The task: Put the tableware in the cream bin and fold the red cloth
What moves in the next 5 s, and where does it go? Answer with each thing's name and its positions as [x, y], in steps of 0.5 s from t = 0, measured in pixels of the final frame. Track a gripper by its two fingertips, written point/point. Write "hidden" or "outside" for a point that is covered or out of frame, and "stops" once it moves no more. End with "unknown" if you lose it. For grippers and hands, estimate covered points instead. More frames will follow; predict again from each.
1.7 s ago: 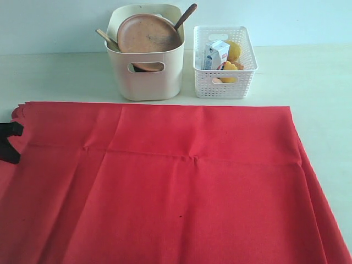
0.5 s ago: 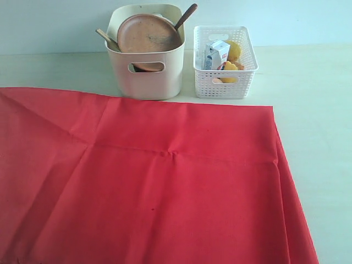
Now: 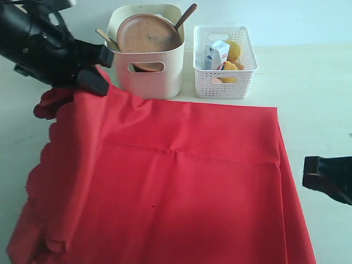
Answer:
red cloth: [164, 177] [198, 181] [217, 185] [220, 184] [224, 185] [226, 186] [228, 186] [231, 187] [231, 187] [234, 187] [258, 178]
robot's left gripper: [120, 92]/[122, 92] [258, 123]/[260, 124] [284, 125]/[312, 127] [226, 116]/[281, 132] [227, 182]/[228, 182] [231, 209]/[232, 210] [237, 230]/[238, 231] [276, 245]/[277, 246] [122, 138]/[122, 138] [52, 127]/[53, 127] [54, 125]/[55, 125]
robot's right gripper: [307, 180]/[307, 180] [291, 199]/[291, 199] [292, 199]/[292, 199] [294, 197]/[295, 197] [301, 156]/[301, 156] [301, 152]/[301, 152] [300, 152]/[300, 153] [305, 149]/[305, 149] [267, 174]/[267, 175] [236, 210]/[236, 210] [283, 200]/[283, 200]

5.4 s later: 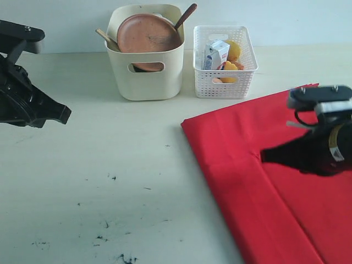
red cloth: [283, 169] [287, 167] [306, 168] [310, 168] [310, 139] [310, 126] [310, 114] [305, 99] [302, 95] stops
robot's left gripper: [56, 123]/[57, 123] [58, 121]/[58, 121] [57, 121]/[58, 122] [56, 123]/[57, 123] [55, 126]/[55, 126] [55, 126]/[55, 126] [57, 127]/[58, 127] [57, 127]/[58, 127] [58, 123]/[59, 124] outside outside
robot's right gripper: [300, 170]/[300, 170] [279, 171]/[279, 171] [349, 126]/[349, 126] outside [318, 141]/[318, 141] [310, 110]/[310, 110] [344, 110]/[344, 110] [310, 87]/[310, 87] [333, 49]/[333, 49] outside outside

